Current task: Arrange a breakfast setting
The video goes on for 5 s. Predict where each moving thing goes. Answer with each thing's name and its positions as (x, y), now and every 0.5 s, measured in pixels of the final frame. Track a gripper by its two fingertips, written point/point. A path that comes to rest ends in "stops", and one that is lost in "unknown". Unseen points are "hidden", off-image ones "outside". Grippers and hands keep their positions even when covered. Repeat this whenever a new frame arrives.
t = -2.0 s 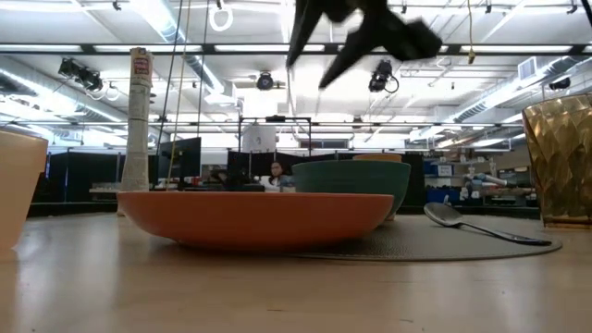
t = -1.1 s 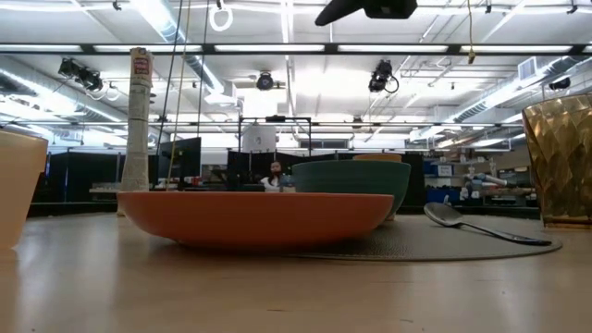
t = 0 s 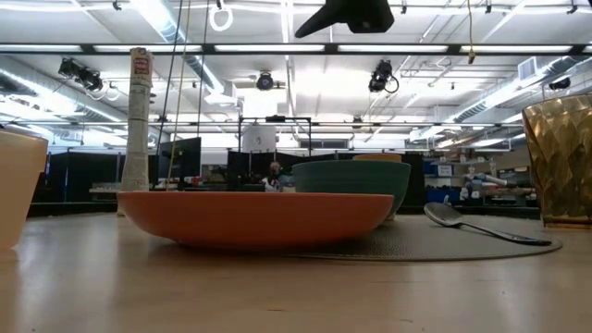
robot's right gripper: outside/(301, 34) outside/(301, 32) outside/(302, 13) outside outside outside outside outside outside stops

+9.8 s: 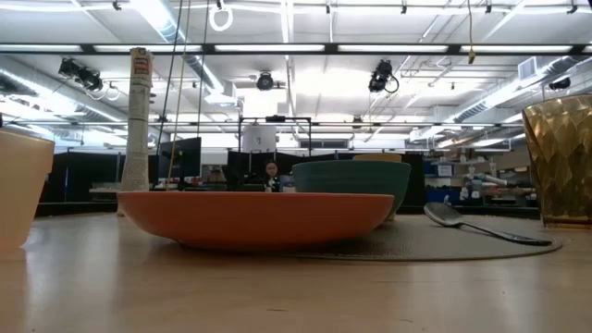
red apple: hidden hidden hidden hidden hidden (245, 38) (228, 142) (242, 171) (252, 189) stops
robot's right gripper: outside outside outside outside outside (252, 5)/(254, 6) (237, 107)/(239, 107) (254, 156)/(256, 156) (250, 160)/(254, 161) (242, 143)/(254, 146) (244, 38)/(253, 49)

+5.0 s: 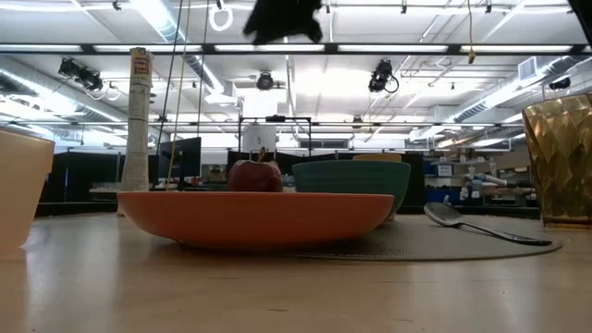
robot's left gripper: outside outside outside outside outside outside (200, 11)/outside (198, 51)/(188, 23) (180, 83)/(169, 61) (177, 86)/(165, 64) (161, 83)/(145, 64)
robot's right gripper: (244, 38)/(253, 49) outside outside outside outside outside outside outside/(482, 1) (474, 15)/(470, 20) (469, 45)/(465, 50) (462, 70)/(459, 74)

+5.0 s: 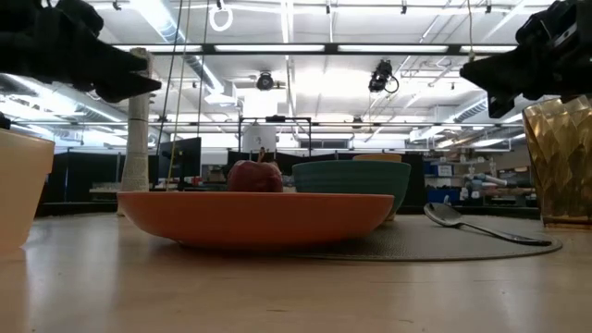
robot's left gripper: (161, 83)/(145, 64) (161, 94)/(147, 77) (162, 87)/(142, 73) (162, 88)/(141, 75) (162, 89)/(141, 76) (162, 85)/(139, 68) (162, 80)/(140, 62) stops
robot's right gripper: (462, 70)/(459, 74) (462, 71)/(459, 75) (462, 81)/(459, 84) (463, 70)/(460, 73) (465, 82)/(462, 85) stops

